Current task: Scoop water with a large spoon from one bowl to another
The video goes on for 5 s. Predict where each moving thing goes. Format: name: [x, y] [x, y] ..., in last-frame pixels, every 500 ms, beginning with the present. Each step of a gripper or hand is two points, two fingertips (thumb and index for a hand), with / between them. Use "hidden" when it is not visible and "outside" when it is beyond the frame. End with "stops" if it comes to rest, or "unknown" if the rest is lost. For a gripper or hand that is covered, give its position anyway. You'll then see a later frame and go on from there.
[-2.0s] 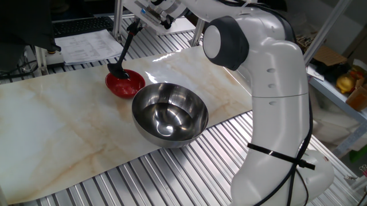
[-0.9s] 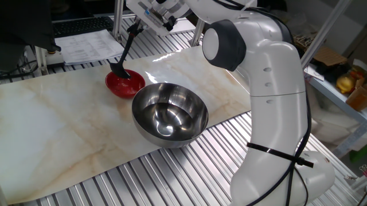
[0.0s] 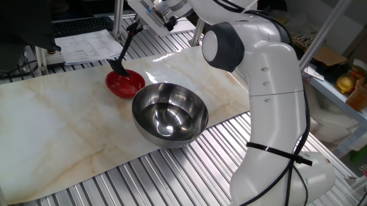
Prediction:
black ladle: [124, 50] [124, 48] [123, 46] [123, 46] [124, 47] [126, 49] [129, 50] [132, 49] [135, 48] [140, 45] [145, 46]
gripper: [131, 35]/[128, 32] [130, 35]/[127, 32] [129, 33]/[126, 29] [129, 33]/[126, 30] [130, 34]/[127, 30] [132, 33]/[129, 31] [133, 33]/[129, 31] [134, 32]/[130, 30] [138, 29]/[133, 27] [140, 27]/[135, 26] [147, 22]/[142, 22]

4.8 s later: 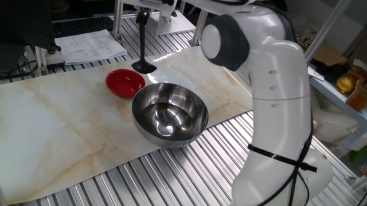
black ladle: [143, 44] [149, 48] [153, 51] [156, 55] [158, 60] [159, 66] [160, 74] [161, 81] [161, 84] stops
gripper: [141, 26]/[137, 25] [149, 24]/[144, 24] [152, 29]/[147, 28] [155, 33]/[150, 33] [157, 37]/[153, 37] [159, 42]/[154, 41] [160, 47]/[155, 46] [160, 56]/[155, 56] [160, 59]/[155, 58] [160, 61]/[155, 61] [160, 62]/[156, 62]

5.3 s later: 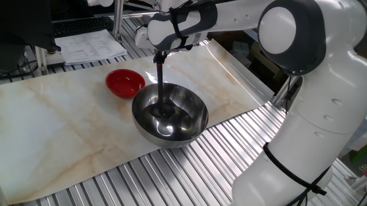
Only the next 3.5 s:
black ladle: [161, 86] [162, 99] [165, 105] stops
human hand: outside outside outside outside outside outside [75, 12]/[78, 17] [88, 14]/[92, 19]
gripper: [160, 62]/[156, 62] [160, 62]/[156, 62] [160, 62]/[156, 62] [168, 63]/[148, 62] [169, 62]/[148, 61] [171, 58]/[149, 58] [173, 52]/[152, 52] [175, 49]/[153, 49]

